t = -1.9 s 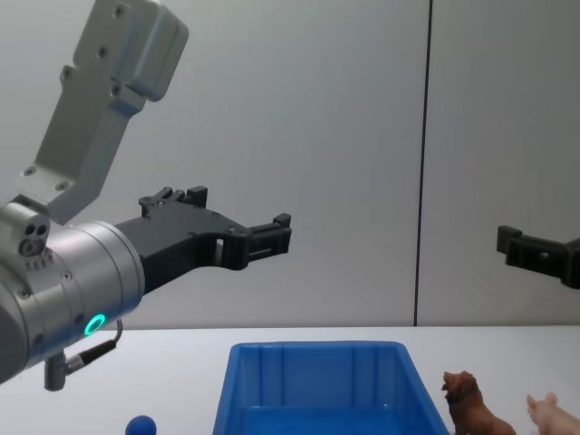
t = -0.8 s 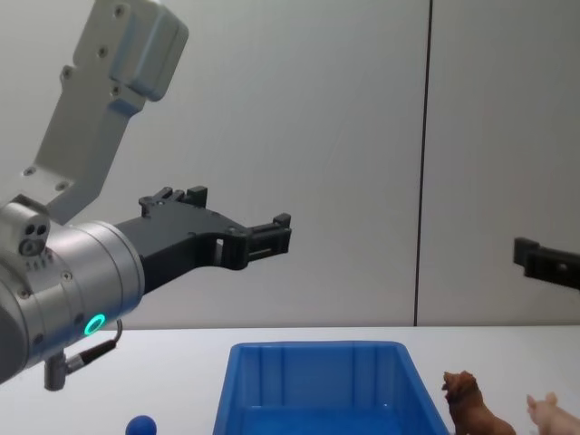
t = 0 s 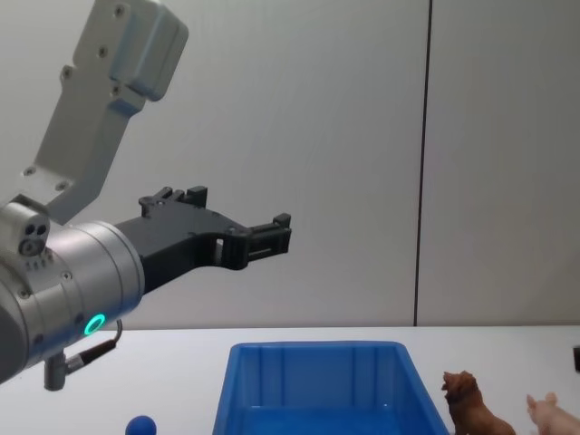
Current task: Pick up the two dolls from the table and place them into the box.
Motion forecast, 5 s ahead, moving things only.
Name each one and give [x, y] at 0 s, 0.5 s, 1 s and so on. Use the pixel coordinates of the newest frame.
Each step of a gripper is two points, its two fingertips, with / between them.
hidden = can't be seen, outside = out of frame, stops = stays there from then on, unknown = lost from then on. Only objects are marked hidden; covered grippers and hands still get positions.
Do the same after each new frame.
pink toy pig: [566, 428] [566, 428] [566, 428] [566, 428] [565, 414] [558, 374] [512, 306] [438, 346] hidden hidden hidden
right gripper: [578, 359]/[578, 336] outside outside outside outside [554, 399]/[578, 384] [509, 331]/[541, 317] [438, 318]/[472, 302] [398, 337]/[447, 314] [413, 358]/[477, 330] [467, 383]/[533, 358]

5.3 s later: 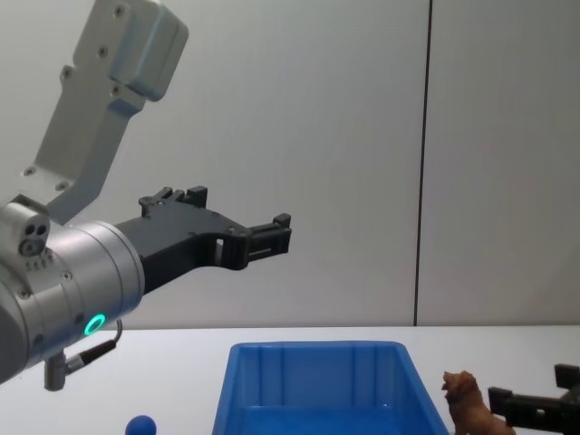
brown toy lion: [478, 419] [478, 419] [479, 392] [480, 366] [481, 339] [438, 289] [375, 344] [336, 429] stops
left gripper: [285, 227]/[199, 198] [285, 227]/[199, 198] [285, 227]/[199, 198] [285, 227]/[199, 198] [285, 227]/[199, 198] [285, 227]/[199, 198] [285, 227]/[199, 198] [285, 227]/[199, 198] [279, 232]/[194, 203] [251, 260]/[164, 231] [223, 288]/[135, 258]
right gripper: [495, 401]/[560, 376] [488, 429]/[552, 405] [491, 405]/[540, 386] [493, 382]/[529, 368] [496, 358]/[517, 349] [453, 310]/[477, 299] [402, 322]/[436, 307] [404, 344]/[457, 325] [459, 345]/[521, 324] [483, 344]/[545, 323] [507, 343]/[569, 322]

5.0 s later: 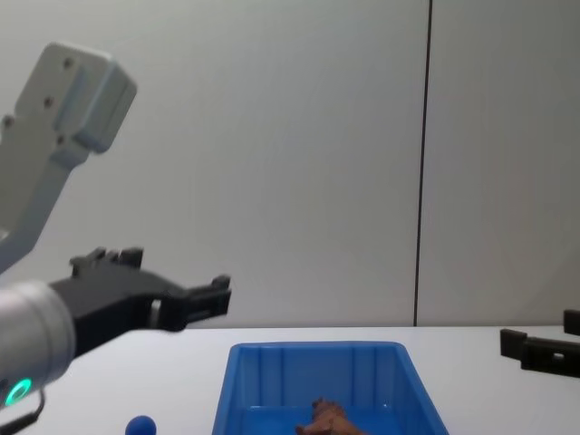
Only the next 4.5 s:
blue round-headed toy: [141, 433] [141, 433] [141, 433] [141, 433] [141, 433] [141, 433] [141, 433] [140, 419] [164, 349] [230, 282]
left gripper: [223, 288]/[135, 258] [201, 344]/[115, 315] [182, 396]/[100, 367] [179, 428]/[101, 399] [179, 433]/[104, 416] [173, 433]/[109, 427] [159, 433]/[119, 431] [158, 427]/[126, 419] [186, 360]/[151, 346] [256, 293]/[216, 278]

